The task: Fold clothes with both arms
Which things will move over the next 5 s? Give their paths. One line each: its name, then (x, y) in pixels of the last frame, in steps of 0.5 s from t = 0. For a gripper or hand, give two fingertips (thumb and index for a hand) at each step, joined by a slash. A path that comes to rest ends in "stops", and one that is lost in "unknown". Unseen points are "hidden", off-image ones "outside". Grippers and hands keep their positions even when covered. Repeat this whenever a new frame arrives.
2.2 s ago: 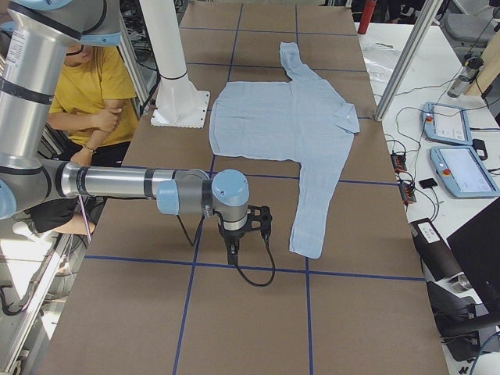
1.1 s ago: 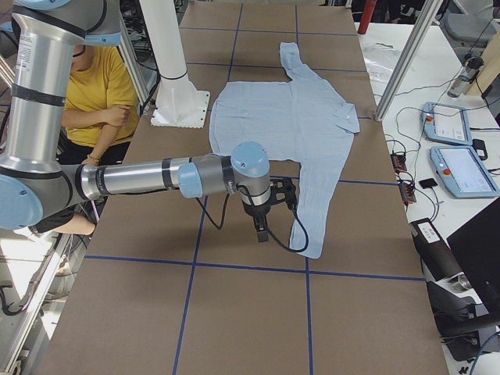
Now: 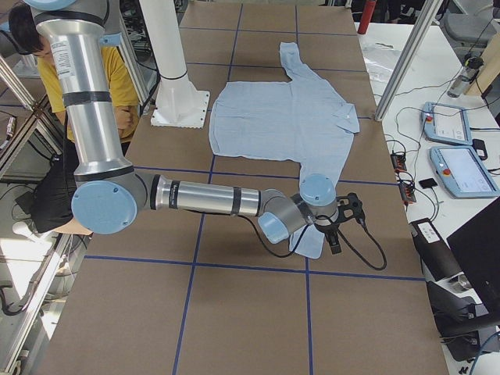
hand on the right: (130, 108)/(130, 117) (130, 110)/(130, 118) outside outside outside outside (138, 114)/(137, 122) stops
robot's right gripper: (327, 223)/(335, 248) (322, 231)/(327, 255) (317, 240)/(322, 260) (313, 246)/(318, 264) (315, 247)/(318, 261) (315, 252)/(316, 259) (320, 246)/(320, 246) (332, 203)/(332, 204) (335, 144)/(335, 144) (330, 107)/(330, 107) (326, 84)/(326, 84)

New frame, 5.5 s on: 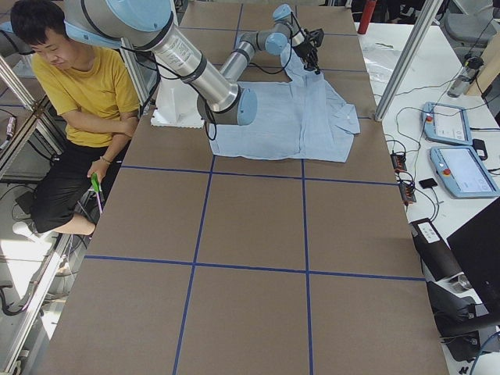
robot's left gripper: outside outside outside/(297, 4) (301, 23)/(293, 29) (293, 37)/(286, 43) (286, 41)/(282, 46) (284, 43)/(281, 47) (284, 43)/(281, 47) (284, 44)/(281, 48) stops
robot's right gripper: (319, 73)/(319, 74) (317, 65)/(315, 74) (324, 72)/(319, 84) (319, 92)/(320, 106) (318, 121)/(321, 139) (315, 130)/(318, 150) stops

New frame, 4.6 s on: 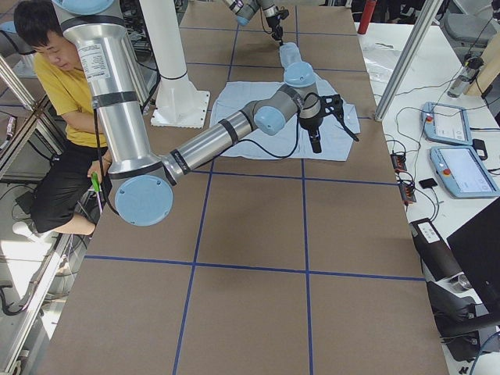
robot's left gripper: (282, 47)/(282, 47) (284, 46)/(284, 46) (295, 45)/(295, 45) (311, 60)/(311, 60) (311, 83)/(311, 83) (302, 105)/(302, 106) (298, 106)/(296, 110) (287, 90)/(283, 96) (267, 79)/(262, 84) (248, 79)/(245, 86) (241, 78)/(238, 85)
robot's right gripper: (315, 132)/(318, 152) (315, 132)/(318, 152) (315, 132)/(318, 152) (315, 131)/(318, 151) (316, 131)/(318, 151) (316, 131)/(318, 151) (316, 130)/(318, 150) (306, 123)/(305, 143) (267, 119)/(263, 137) (242, 123)/(237, 140) (240, 124)/(234, 141)

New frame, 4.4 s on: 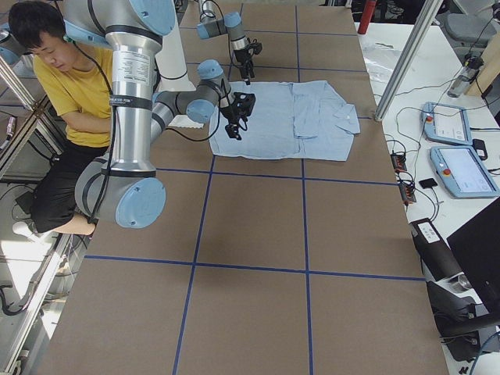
robot's left gripper: (252, 79)/(248, 86) (242, 78)/(239, 85) (234, 77)/(232, 84) (231, 80)/(230, 85) (231, 84)/(230, 89) (232, 84)/(231, 86) stops
robot's right gripper: (246, 122)/(240, 139) (240, 124)/(234, 141) (240, 125)/(234, 141) (240, 125)/(234, 142) (240, 126)/(234, 143) (240, 126)/(234, 143) (238, 126)/(232, 143) (236, 134)/(231, 151) (230, 143)/(227, 154) (225, 149)/(223, 157) (224, 149)/(222, 157)

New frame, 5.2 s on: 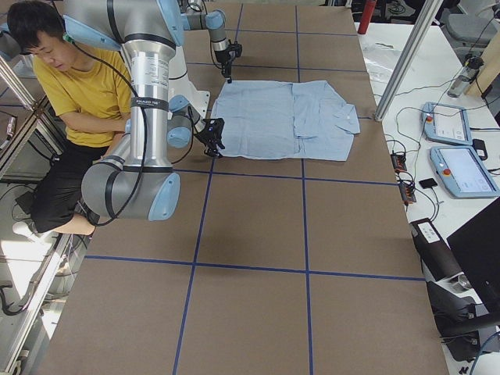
light blue long-sleeved shirt: (283, 121) (283, 121) (274, 117) (264, 113) (258, 111) (267, 116) (279, 118) (280, 120) stops
green-handled reacher stick: (98, 201) (98, 201) (98, 201) (98, 201) (98, 201) (98, 201) (98, 201) (98, 201) (98, 201) (81, 205) (48, 213)
hand on the left: outside outside outside outside outside (87, 175)/(98, 181) (87, 175)/(98, 181) (87, 175)/(98, 181) (87, 175)/(98, 181) (85, 172)/(93, 179) (81, 165)/(84, 174)
robot's left gripper: (230, 84)/(230, 84) (230, 84)/(230, 84) (230, 84)/(230, 84) (223, 71)/(223, 72) (210, 46)/(210, 46) (234, 58)/(234, 58) (267, 53)/(267, 53) (289, 66)/(289, 66) (298, 79)/(298, 79) (302, 80)/(302, 80) (303, 79)/(303, 79)
robot's right gripper: (224, 149)/(222, 157) (222, 152)/(221, 158) (220, 152)/(219, 152) (206, 132)/(206, 132) (194, 110)/(194, 110) (216, 112)/(216, 112) (256, 108)/(256, 108) (283, 114)/(283, 114) (296, 135)/(296, 135) (300, 141)/(300, 141) (302, 143)/(301, 144)

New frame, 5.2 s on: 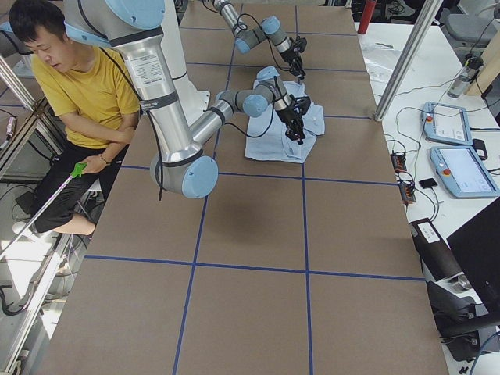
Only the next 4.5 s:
light blue long-sleeved shirt: (282, 123) (282, 123) (282, 123) (282, 123) (282, 123) (282, 123) (282, 123) (283, 121) (291, 111) (297, 104)
green-handled reacher stick: (36, 216) (34, 209) (33, 205) (40, 221) (46, 237) (53, 241) (59, 242) (66, 243) (76, 237) (84, 233)
hand on the left: (80, 162)/(81, 173) (79, 158)/(80, 168) (79, 154)/(79, 164) (78, 158)/(79, 168) (77, 161)/(80, 172) (71, 170)/(75, 180) (65, 179)/(70, 189) (61, 187)/(68, 197) (71, 193)/(78, 203) (79, 198)/(86, 207)
hand on the right: (134, 127)/(134, 135) (136, 125)/(134, 134) (137, 123)/(135, 132) (136, 124)/(135, 132) (135, 124)/(134, 133) (131, 129)/(131, 137) (126, 135)/(128, 142) (123, 139)/(125, 147) (123, 141)/(125, 149) (123, 143)/(125, 151)
robot's left gripper: (304, 77)/(303, 80) (294, 71)/(289, 78) (274, 77)/(270, 84) (265, 83)/(261, 89) (263, 84)/(260, 89) (259, 84)/(256, 88) (254, 85)/(254, 85) (260, 82)/(260, 82) (291, 68)/(291, 68) (330, 66)/(330, 67)
robot's right gripper: (304, 139)/(301, 144) (304, 129)/(299, 142) (304, 128)/(299, 141) (304, 127)/(299, 141) (304, 127)/(299, 141) (304, 127)/(299, 141) (304, 127)/(299, 141) (304, 128)/(299, 141) (304, 127)/(299, 140) (302, 123)/(298, 137)

